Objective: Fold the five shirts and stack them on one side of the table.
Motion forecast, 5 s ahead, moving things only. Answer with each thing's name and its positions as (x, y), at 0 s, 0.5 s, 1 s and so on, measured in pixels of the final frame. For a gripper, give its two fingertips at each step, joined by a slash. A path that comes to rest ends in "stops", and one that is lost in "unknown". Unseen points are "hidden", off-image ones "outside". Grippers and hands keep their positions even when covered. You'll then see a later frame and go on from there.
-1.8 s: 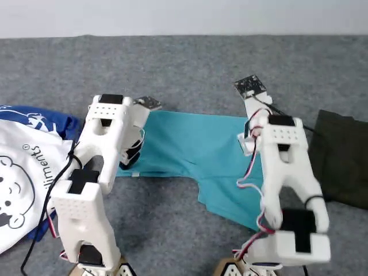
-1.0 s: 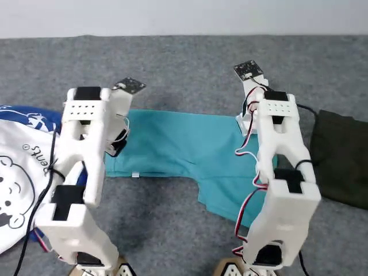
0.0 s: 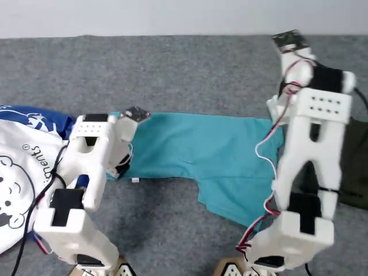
teal shirt: (204, 157) (204, 157) (204, 157) (204, 157) (204, 157) (204, 156) (201, 152) (197, 148) (193, 144) stops
left gripper: (117, 178)/(112, 175) (154, 185)/(149, 181) (192, 193)/(185, 188) (218, 208)/(210, 199) (224, 217)/(218, 204) (228, 204)/(225, 200) (226, 188)/(223, 183) (222, 172)/(218, 167) (216, 156)/(212, 152) (215, 140)/(206, 136) (209, 144)/(201, 139)

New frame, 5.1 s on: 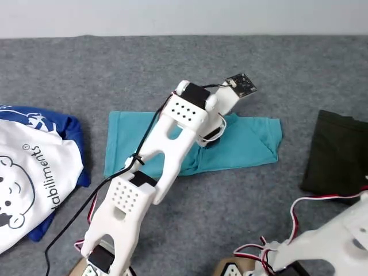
teal shirt: (191, 143) (191, 143) (191, 143) (191, 143) (191, 144) (191, 144) (191, 144) (191, 144) (189, 143) (186, 141) (200, 140)
left gripper: (208, 147)/(200, 141) (195, 151)/(189, 147) (207, 145)/(201, 142) (196, 151)/(191, 147) (189, 148)/(182, 144) (156, 149)/(144, 145) (123, 150)/(105, 146) (118, 148)/(105, 146) (119, 141)/(113, 139) (123, 125)/(118, 124) (171, 129)/(166, 127)
right gripper: outside outside outside outside outside outside (354, 192)/(361, 195) (349, 194)/(356, 197) (347, 194)/(354, 196) (344, 192)/(351, 194) (343, 191)/(350, 194)

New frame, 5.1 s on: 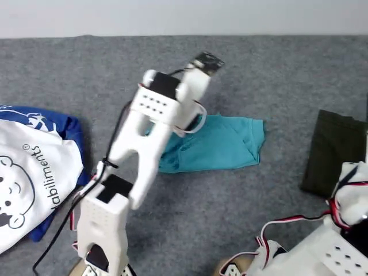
teal shirt: (205, 139) (214, 140) (217, 141) stops
left gripper: (185, 132)/(180, 129) (219, 133)/(215, 130) (236, 137)/(231, 133) (227, 128)/(210, 123) (155, 131)/(136, 127) (96, 167)/(75, 165) (88, 181)/(69, 180) (83, 189)/(65, 189) stops
right gripper: (343, 191)/(350, 194) (343, 191)/(350, 194) (343, 191)/(350, 194) (339, 189)/(346, 192) (311, 177)/(318, 178) (252, 151)/(259, 150) (223, 146)/(229, 144) (222, 150)/(227, 147) (231, 150)/(236, 148) (209, 136)/(214, 133) (206, 138)/(211, 136)

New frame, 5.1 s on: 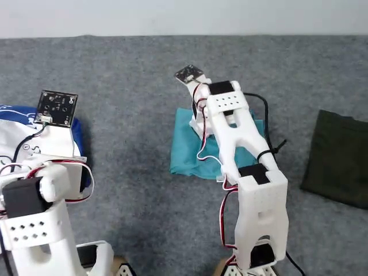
teal shirt: (217, 144) (217, 144) (217, 145) (217, 145) (217, 145) (217, 145) (218, 147) (216, 149) (215, 151) stops
right gripper: (205, 139)/(210, 136) (228, 148)/(233, 145) (227, 150)/(232, 147) (226, 151)/(232, 149) (225, 153)/(231, 150) (215, 156)/(220, 154) (241, 166)/(246, 163) (234, 154)/(239, 152) (227, 143)/(233, 141) (229, 133)/(239, 130) (237, 123)/(253, 119)

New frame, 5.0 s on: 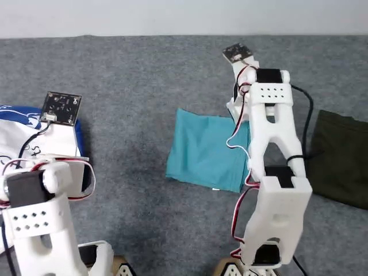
teal shirt: (214, 151) (214, 151) (218, 143) (223, 136) (222, 139) (221, 140) (220, 140) (220, 140) (223, 141) stops
right gripper: (237, 123)/(253, 119) (236, 134)/(249, 129) (246, 123)/(255, 119) (256, 112)/(261, 109) (256, 114)/(267, 108) (230, 132)/(239, 128) (197, 155)/(203, 153) (204, 146)/(210, 144) (232, 148)/(238, 147) (255, 150)/(261, 149) (245, 135)/(259, 134)

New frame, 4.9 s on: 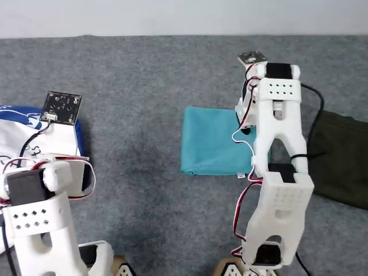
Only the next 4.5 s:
teal shirt: (225, 141) (225, 141) (220, 144) (233, 138) (242, 130) (240, 126) stops
right gripper: (246, 134)/(258, 133) (241, 137)/(266, 139) (238, 144)/(251, 142) (253, 131)/(260, 126) (261, 117)/(267, 111) (256, 112)/(265, 105) (254, 108)/(269, 106) (238, 116)/(258, 122) (236, 121)/(255, 128) (233, 126)/(252, 133)

